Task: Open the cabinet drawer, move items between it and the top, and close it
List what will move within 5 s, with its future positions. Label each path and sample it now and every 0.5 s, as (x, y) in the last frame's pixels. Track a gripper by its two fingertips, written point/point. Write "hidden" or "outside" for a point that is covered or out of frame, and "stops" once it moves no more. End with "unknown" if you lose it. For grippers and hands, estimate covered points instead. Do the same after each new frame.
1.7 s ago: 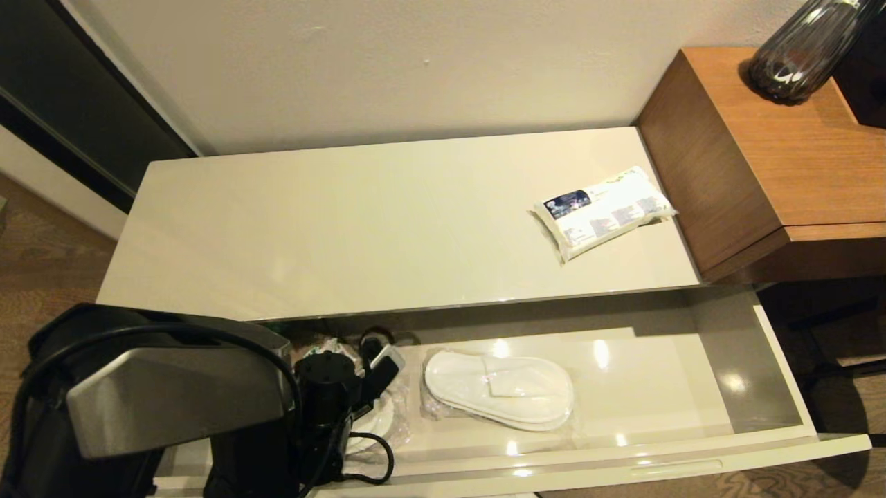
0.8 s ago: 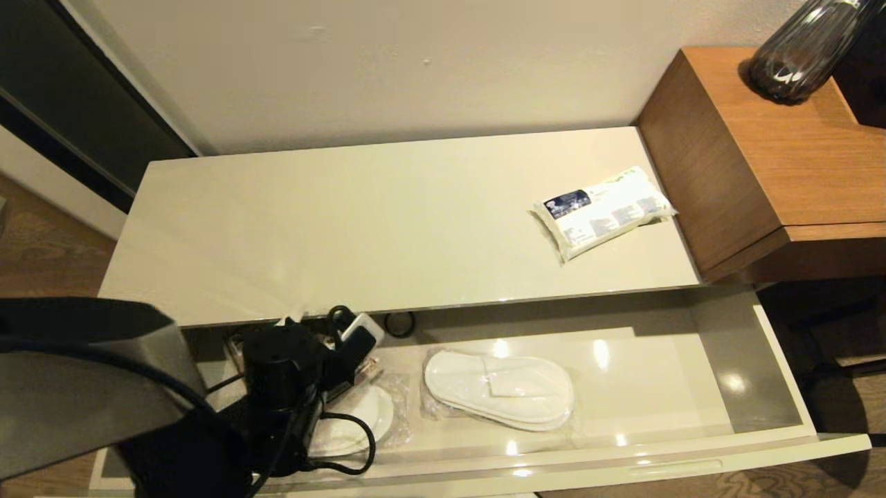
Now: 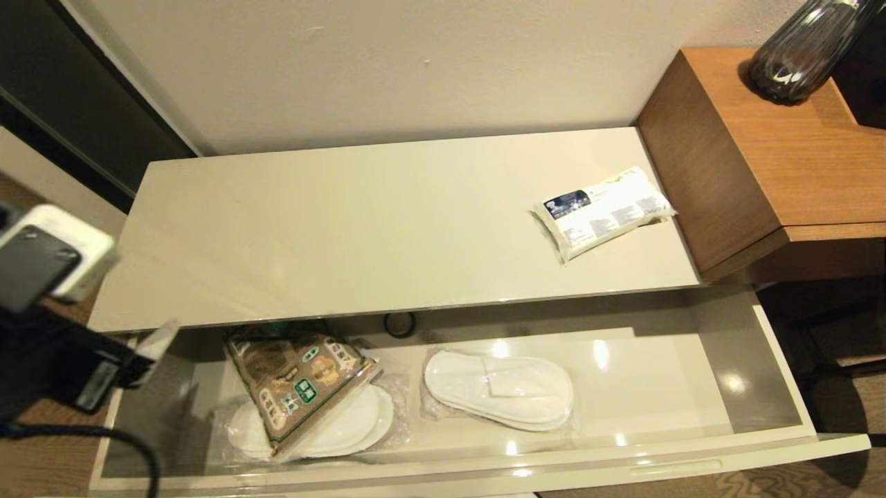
robot's left gripper: (62, 270)/(174, 327) outside outside outside outside outside outside outside outside stops

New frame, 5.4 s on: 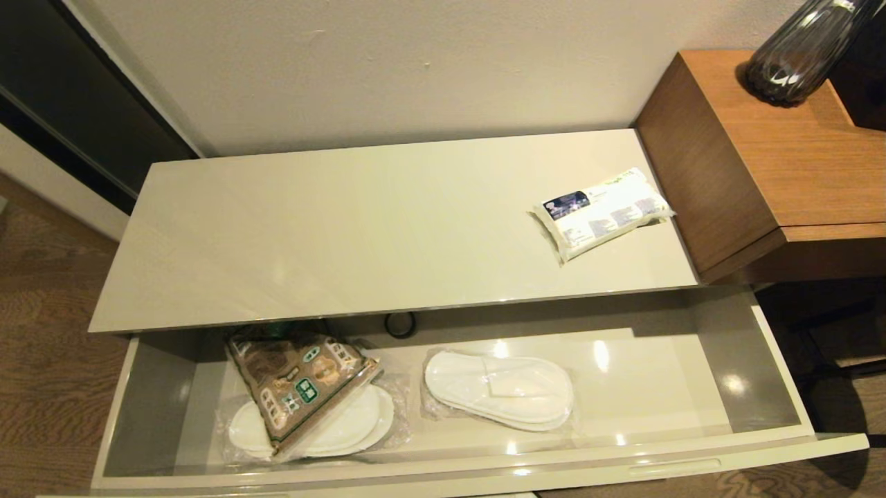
robot's right gripper: outside outside outside outside outside (709, 268)/(711, 268) (613, 234)/(614, 234) (610, 229)/(612, 230) (596, 217)/(631, 232) (575, 199)/(625, 222) (562, 211)/(616, 233)

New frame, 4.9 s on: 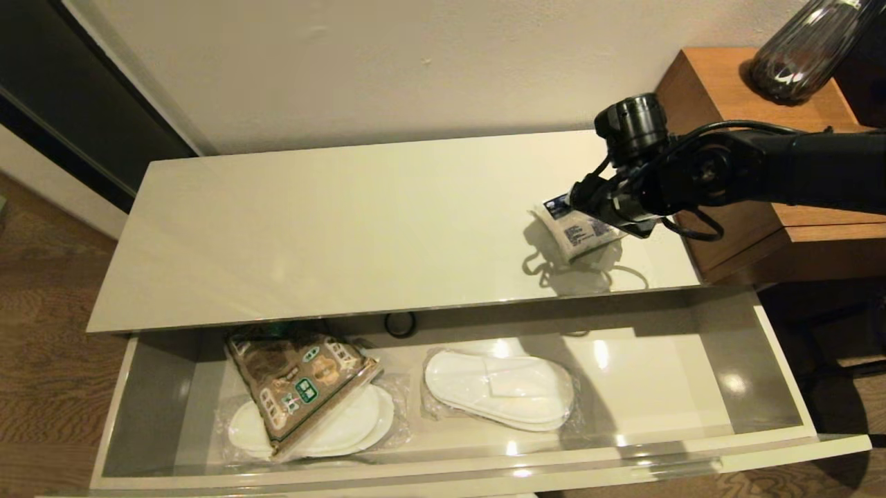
white and blue tissue pack: (604, 212) (597, 212) (591, 219) (595, 225) (608, 247) (633, 265) (681, 312) (705, 357) (683, 361) (651, 361) (634, 369)
robot's right gripper: (565, 203)/(619, 226) (556, 228)/(609, 249) (559, 243)/(600, 259) (568, 250)/(595, 260) (579, 259)/(608, 270) (611, 286)/(630, 292) (668, 333)/(691, 340) (680, 372)/(702, 384) (673, 366)/(692, 379) (637, 368)/(653, 378) (610, 368)/(625, 376)

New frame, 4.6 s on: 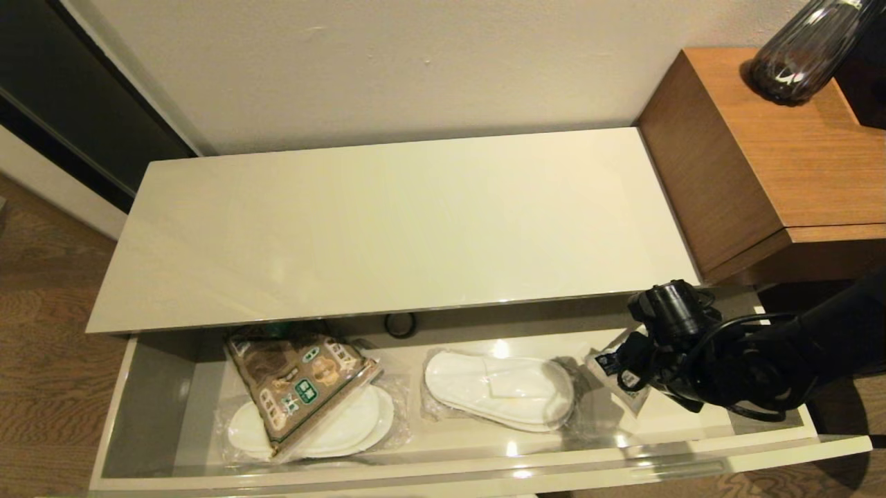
white and blue tissue pack: (647, 364) (631, 370) (621, 373) stops
robot's right gripper: (630, 367)/(646, 377) (608, 373)/(623, 380) (605, 389)/(620, 396) (598, 383)/(631, 398) (604, 388)/(657, 411) (613, 371)/(676, 397) (635, 351)/(708, 378) (718, 357)/(761, 370) outside outside outside

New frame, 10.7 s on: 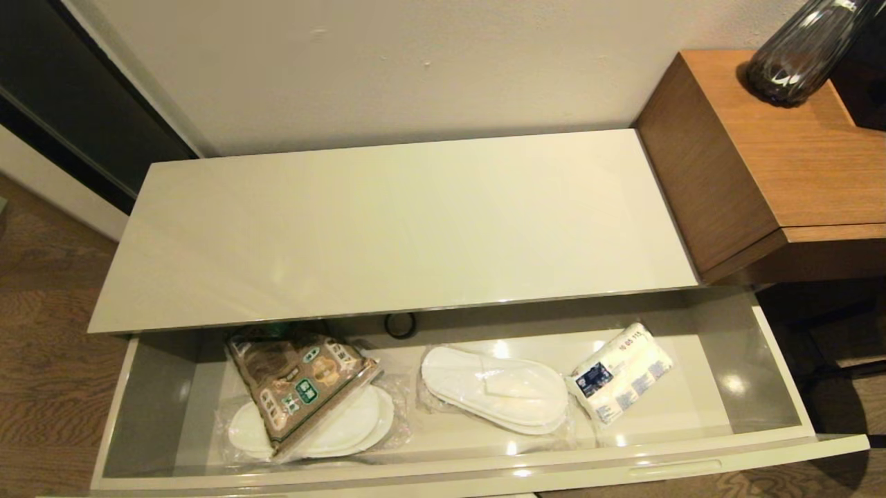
robot's right gripper: outside outside (839, 419)/(840, 417) (725, 428)/(726, 427) (676, 420)/(677, 419) (597, 411)/(616, 390) (542, 389)/(579, 352) (493, 362)/(538, 319) (503, 385)/(555, 339) (499, 442)/(554, 395) (510, 410)/(552, 364)

